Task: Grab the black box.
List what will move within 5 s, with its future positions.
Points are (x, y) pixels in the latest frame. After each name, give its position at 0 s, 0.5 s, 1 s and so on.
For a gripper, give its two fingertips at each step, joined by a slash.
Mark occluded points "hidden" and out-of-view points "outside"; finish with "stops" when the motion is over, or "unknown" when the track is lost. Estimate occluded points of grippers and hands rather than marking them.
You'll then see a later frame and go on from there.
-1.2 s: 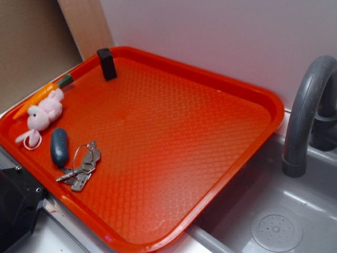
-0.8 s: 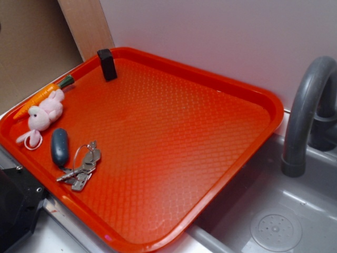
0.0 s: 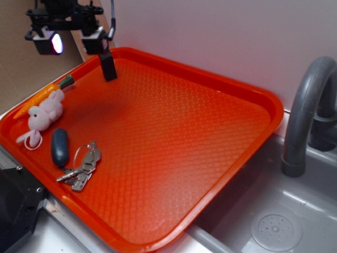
robot's right gripper: (55, 53)/(92, 52) (67, 54)/(101, 49) (79, 59)/(110, 50) (96, 65)/(121, 61) (82, 44)/(101, 43) outside (52, 2)/(74, 4) (75, 30)/(86, 45) (76, 30)/(86, 46) (100, 36)/(97, 54) (110, 49)/(104, 66)

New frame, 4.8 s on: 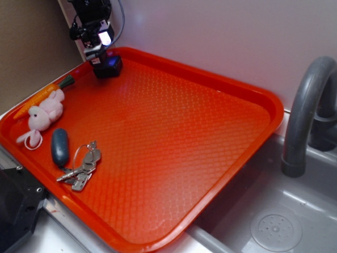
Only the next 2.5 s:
black box: (108, 67) (108, 67) (108, 67) (97, 64) hidden hidden
robot's right gripper: (108, 45)/(103, 62) (116, 56)/(108, 75) (118, 65)/(109, 83) (106, 47)/(98, 66) outside/(67, 8) outside

